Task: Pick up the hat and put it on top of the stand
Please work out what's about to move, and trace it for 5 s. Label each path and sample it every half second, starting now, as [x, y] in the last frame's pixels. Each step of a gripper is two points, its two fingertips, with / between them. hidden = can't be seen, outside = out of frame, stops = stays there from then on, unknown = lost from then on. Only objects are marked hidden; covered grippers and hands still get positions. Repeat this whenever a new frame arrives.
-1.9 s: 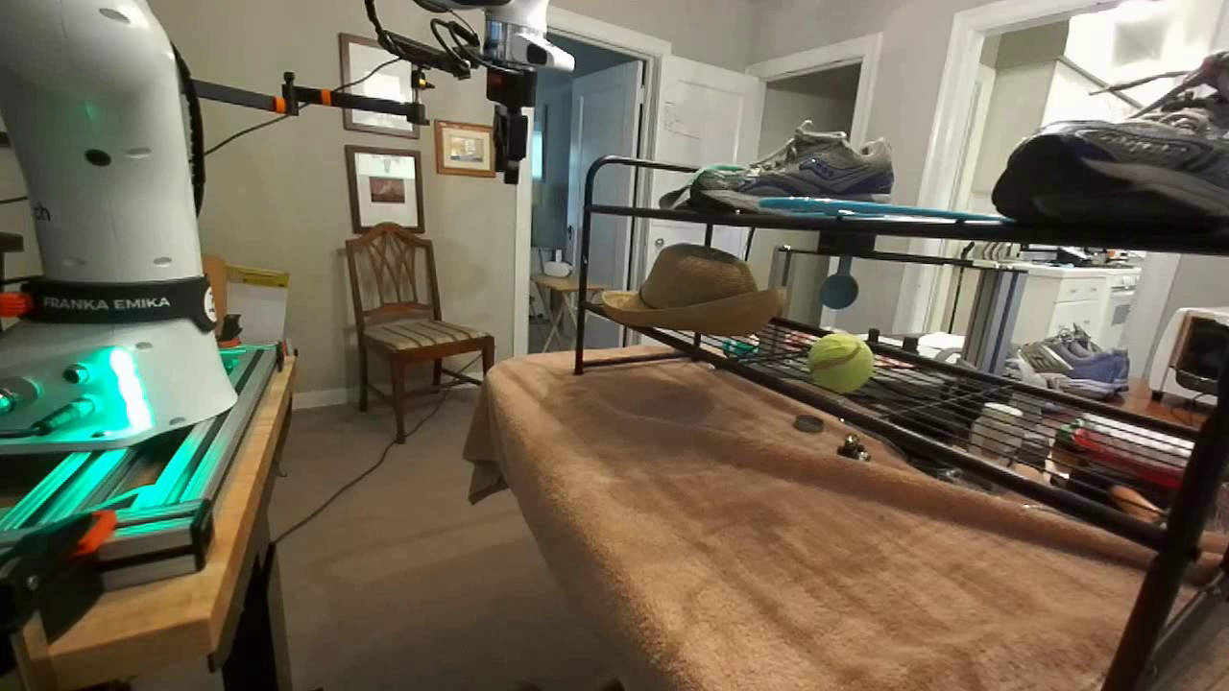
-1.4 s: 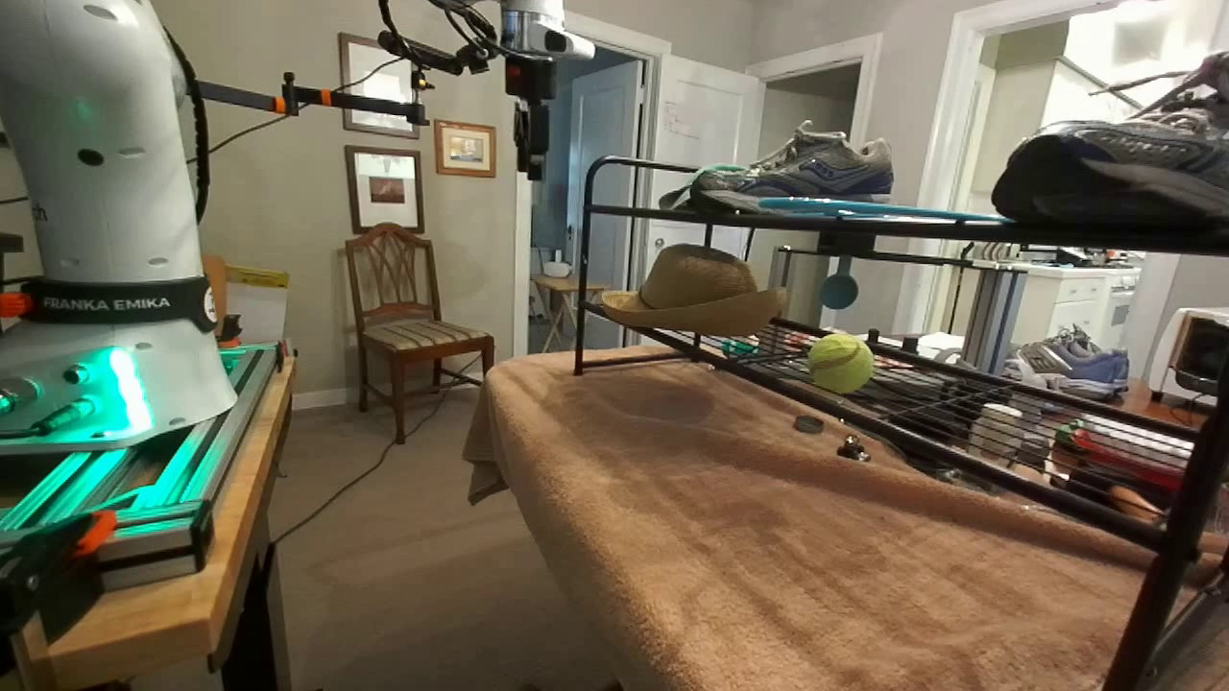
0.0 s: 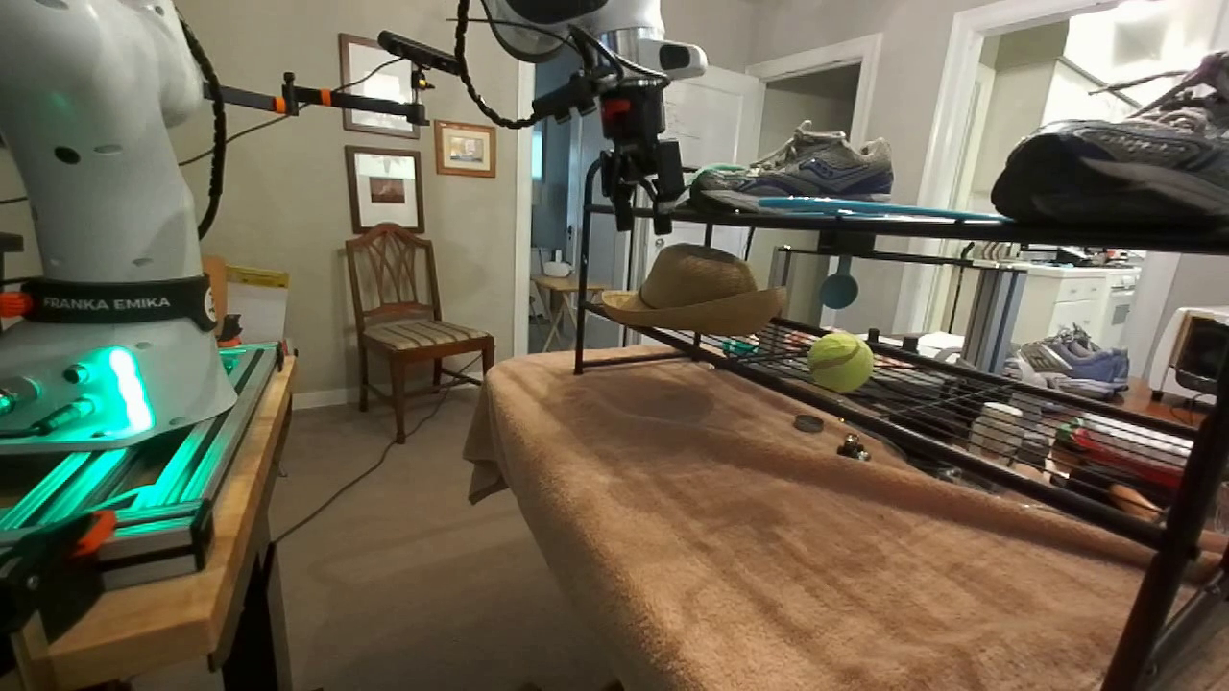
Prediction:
tan straw hat: [693, 292] [693, 292] [693, 292] [693, 292] [693, 292] [693, 292] [692, 293] [692, 293] [677, 292] [650, 288] [624, 285]
gripper: [661, 233]/[625, 230] [672, 268]/[634, 264] [678, 271]/[642, 266] [669, 287]/[646, 274] [677, 285]/[659, 268] [688, 304]/[669, 286] [695, 318]/[673, 298] [699, 329]/[685, 317] [688, 321]/[687, 320] [635, 319]/[634, 317] [593, 302]/[592, 301]

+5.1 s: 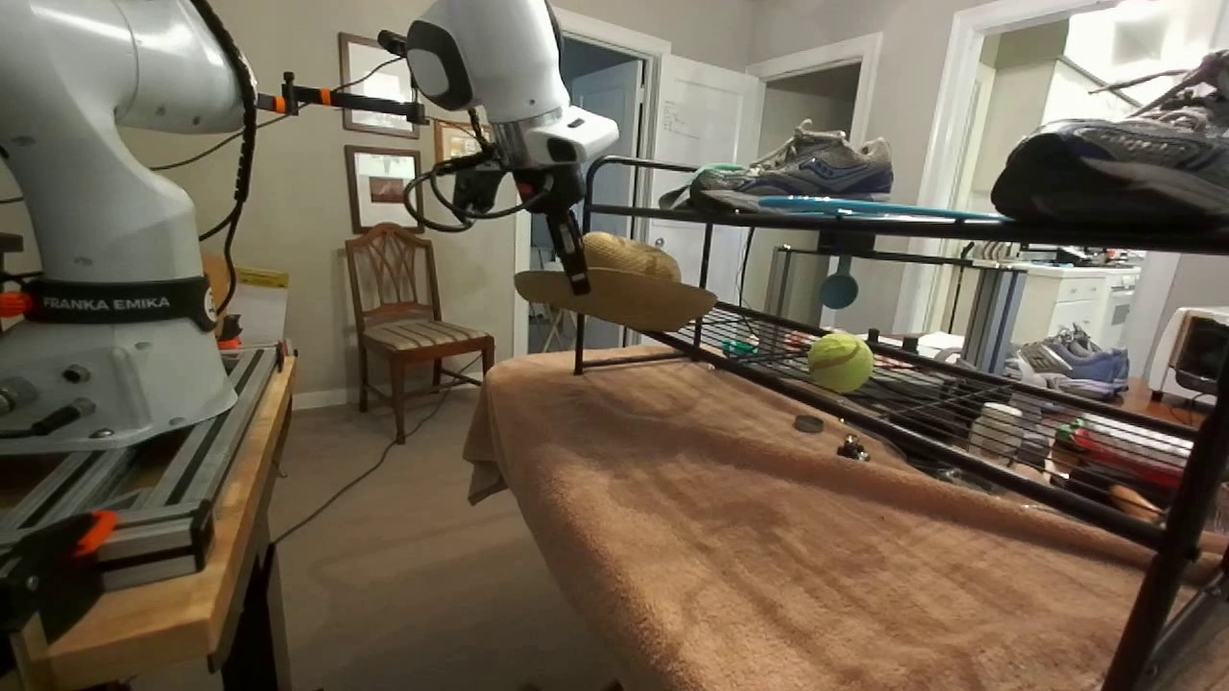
tan straw hat: [616, 284] [569, 248] [522, 212] [538, 140] [623, 50] [728, 8] [816, 0] [895, 0] [973, 0] [1014, 8] [1050, 17]
gripper: [582, 295]/[581, 294] [567, 224]/[566, 223] [512, 128]/[512, 127] [535, 20]/[535, 19] outside outside outside outside outside outside outside

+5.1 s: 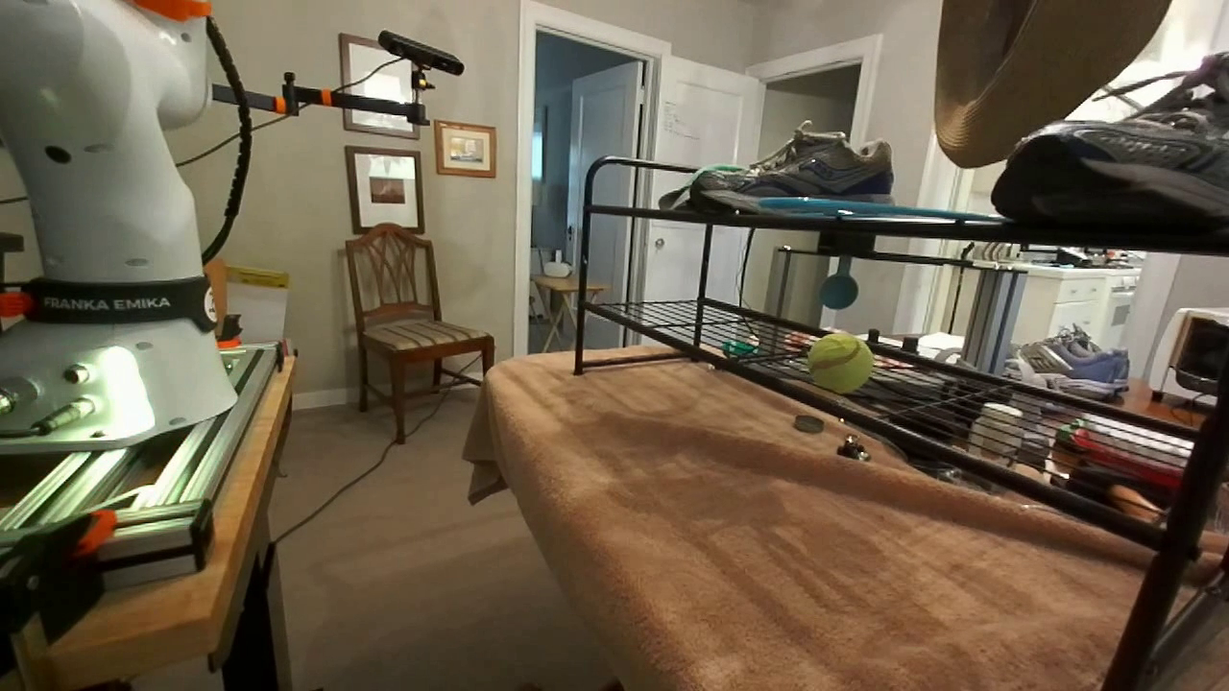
tan straw hat: [1060, 19] [1092, 66] [1079, 84] [1047, 99] [1021, 103] [994, 113] [980, 123] [968, 132] [958, 154] stops
gripper: outside outside outside [1000, 12]/[996, 13] outside/[962, 1] [927, 47]/[924, 49] [910, 88]/[908, 89] [914, 110]/[911, 112] outside outside outside

